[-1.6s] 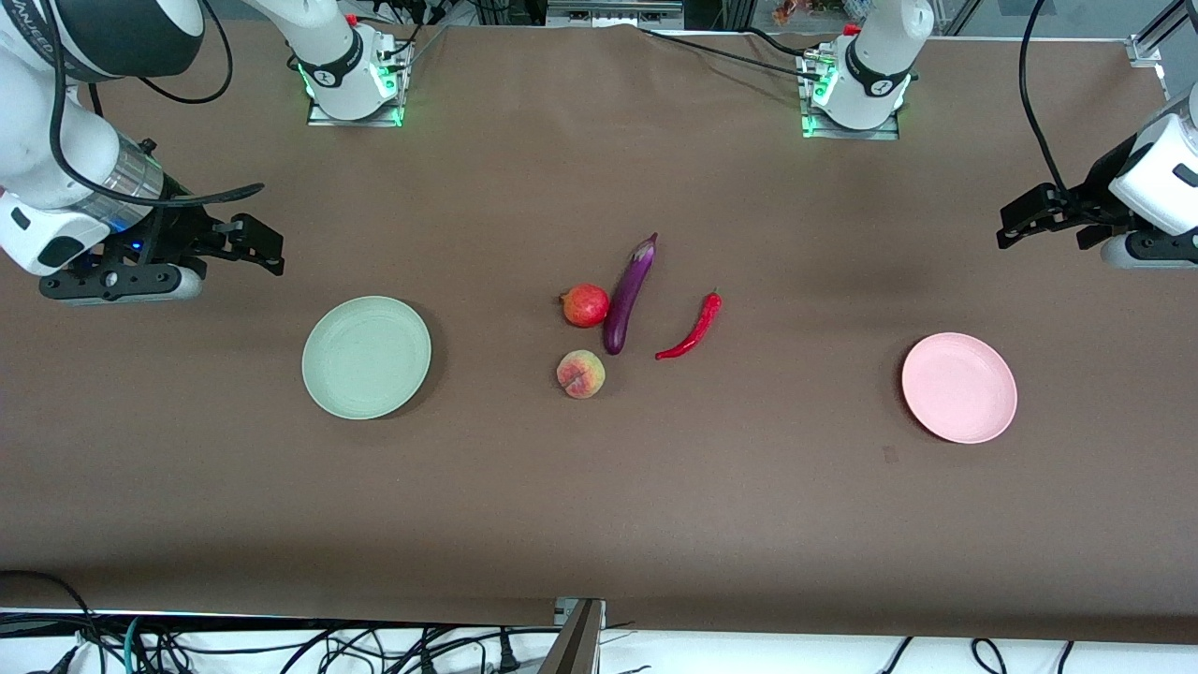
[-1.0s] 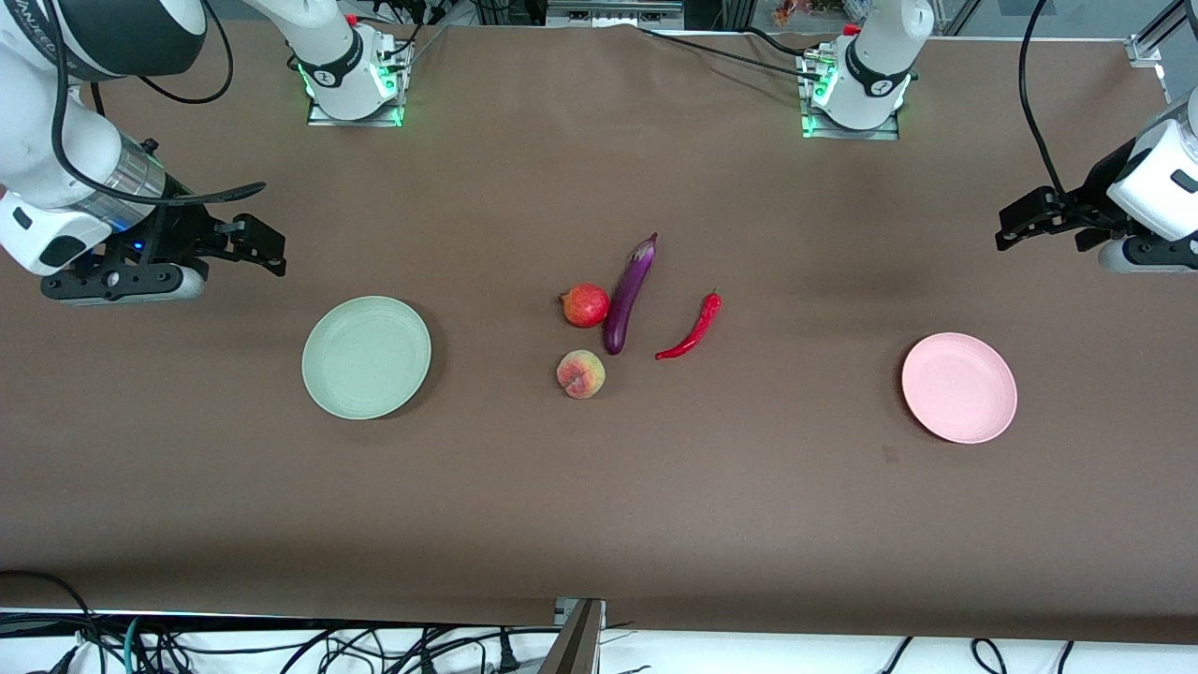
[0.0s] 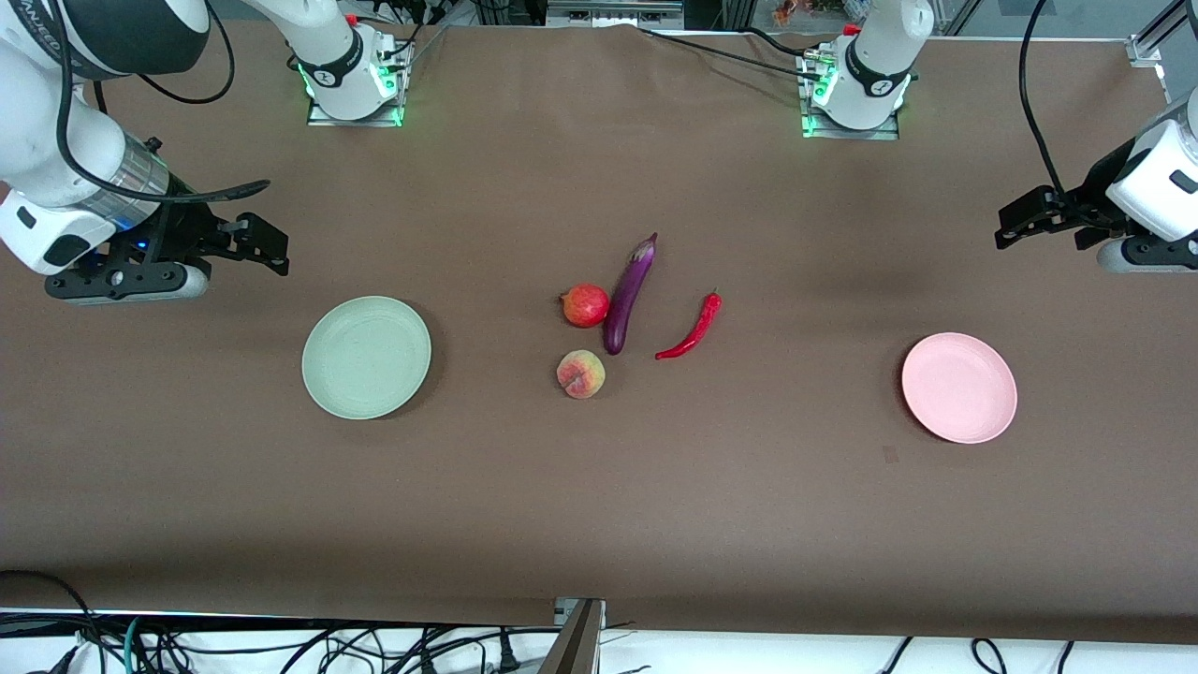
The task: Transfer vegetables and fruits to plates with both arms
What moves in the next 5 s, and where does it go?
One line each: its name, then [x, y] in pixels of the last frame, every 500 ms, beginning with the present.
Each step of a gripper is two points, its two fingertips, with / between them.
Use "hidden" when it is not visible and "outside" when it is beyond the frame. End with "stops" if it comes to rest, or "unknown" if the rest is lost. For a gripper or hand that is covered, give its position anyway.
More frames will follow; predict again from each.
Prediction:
red chili pepper: [694, 331] [694, 331] [694, 331] [694, 331] [694, 331] [694, 331] [694, 331] [694, 331] hidden [889, 370] [948, 377]
robot's left gripper: [998, 241]/[1072, 242] [998, 241]/[1071, 242] [977, 231]/[1045, 234] [909, 259]/[969, 265] [738, 283]/[789, 304] [682, 301]/[725, 325] [684, 302]/[724, 328] [692, 316]/[707, 326] [757, 336]/[767, 341] [894, 357]/[906, 363] [986, 367]/[997, 372]

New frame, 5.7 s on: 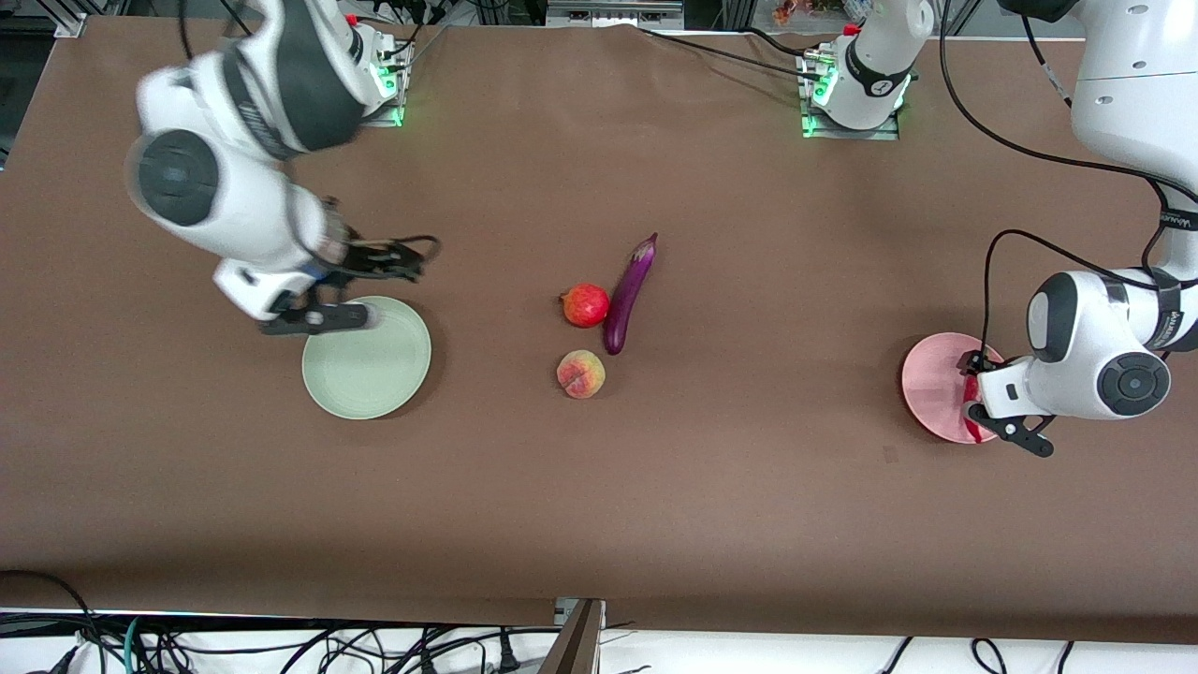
red pomegranate: [584, 305] [584, 305] [584, 305] [564, 307] [544, 309] [524, 311] [413, 338] [346, 348] [346, 346] hidden hidden
robot's left gripper: [966, 370]/[1002, 390] [961, 356]/[1010, 385] [1013, 297]/[1073, 331] [1017, 277]/[1078, 317] [1009, 279]/[1075, 317] [1005, 279]/[1071, 316] [899, 261]/[954, 302] [714, 281]/[762, 312] [638, 281]/[682, 303] [619, 280]/[662, 300] [602, 282]/[642, 302]
robot's right gripper: [347, 283]/[410, 278] [547, 291]/[599, 297] [565, 296]/[614, 304] [562, 298]/[611, 305] [563, 302]/[603, 309] [490, 305]/[534, 310] [371, 334]/[419, 331] [316, 348]/[360, 342] [320, 355]/[373, 349] [351, 362]/[408, 361] [435, 351]/[490, 356]

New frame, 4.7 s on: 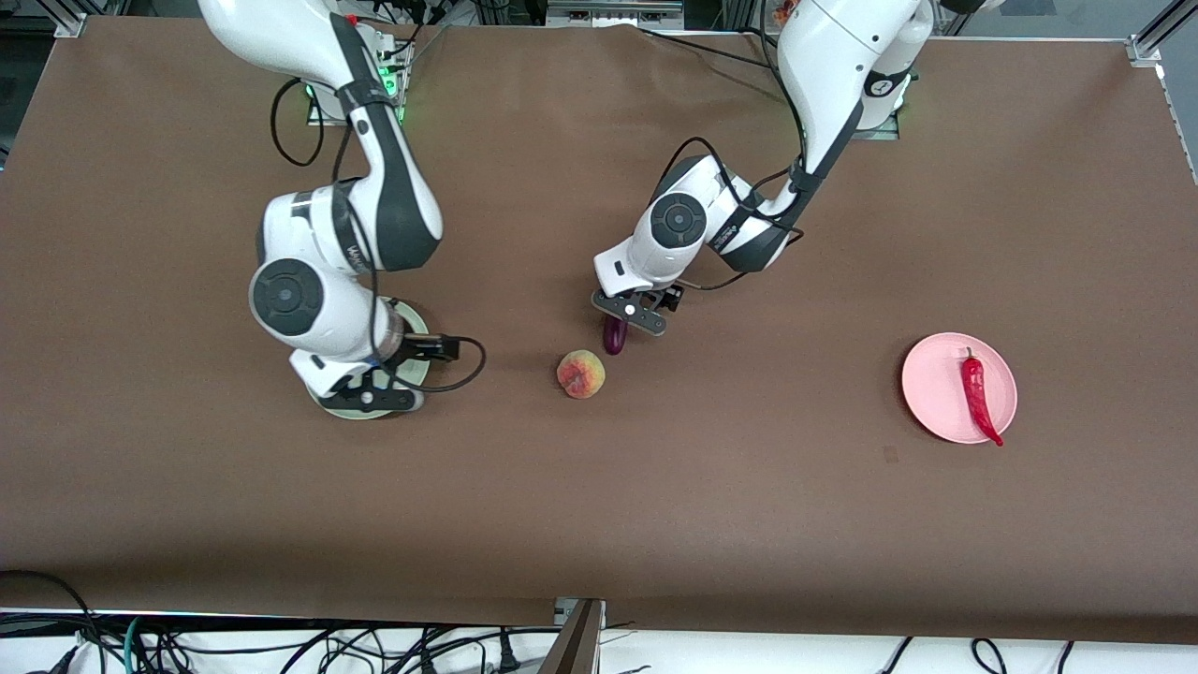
purple eggplant: [627, 296] [624, 294] [676, 316] [836, 362] [938, 380] [959, 383] [940, 371] [949, 376] stops
yellow-pink peach: [580, 374] [580, 374] [580, 374] [580, 374] [580, 374] [580, 375] [573, 377] [567, 382] [475, 375] [396, 364] [397, 354]
robot's left gripper: [612, 281]/[654, 302] [606, 289]/[633, 303] [661, 310]/[679, 317] [835, 351]/[853, 363] [934, 368]/[954, 378] [951, 375]/[972, 386] [940, 370]/[989, 397] [924, 362]/[972, 392] [942, 363]/[1001, 396] [1034, 353]/[1112, 382] [998, 249]/[1078, 265]
robot's right gripper: [388, 355]/[444, 356] [442, 353]/[497, 359] [473, 357]/[527, 366] [526, 363]/[578, 373] [557, 376]/[607, 385] [564, 372]/[613, 378] [552, 374]/[600, 381] [554, 376]/[588, 380] [470, 369]/[508, 371] [363, 355]/[400, 351] [351, 355]/[401, 351]

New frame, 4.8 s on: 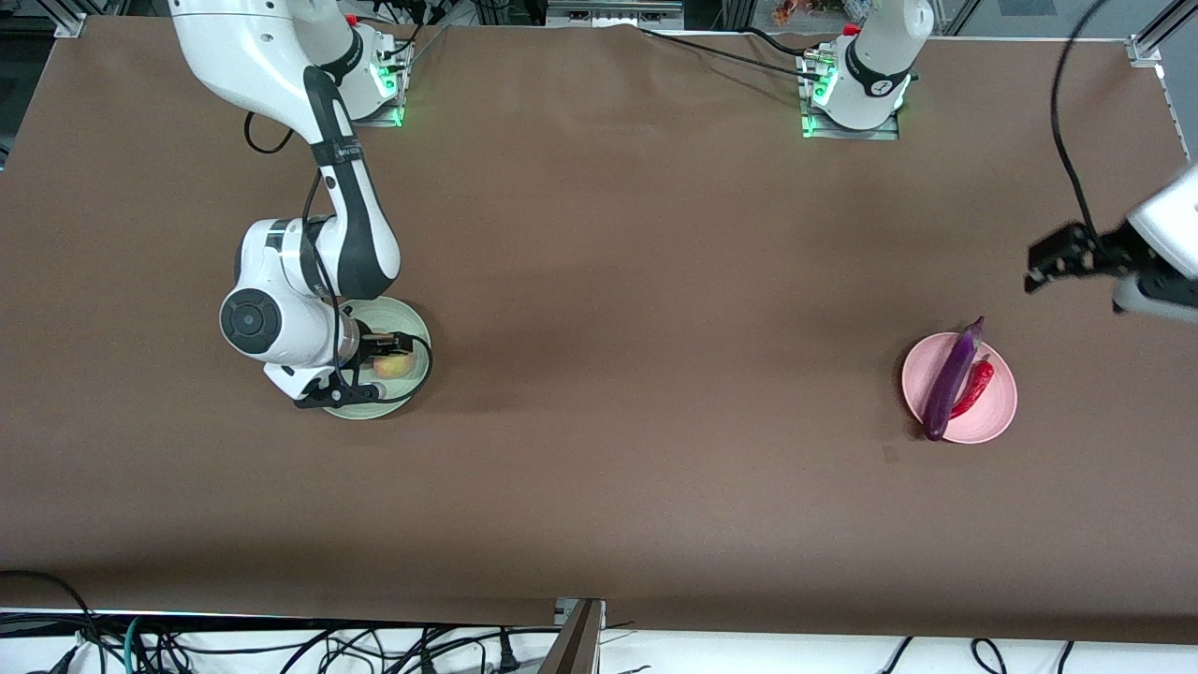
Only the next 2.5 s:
robot's left gripper: [1029, 290]/[1110, 308] [998, 251]/[1076, 265] stops
robot's right gripper: [360, 353]/[402, 349] [341, 359]/[393, 355] [256, 312]/[318, 303] [196, 237]/[266, 224] [191, 239]/[261, 225] [165, 230]/[238, 217]

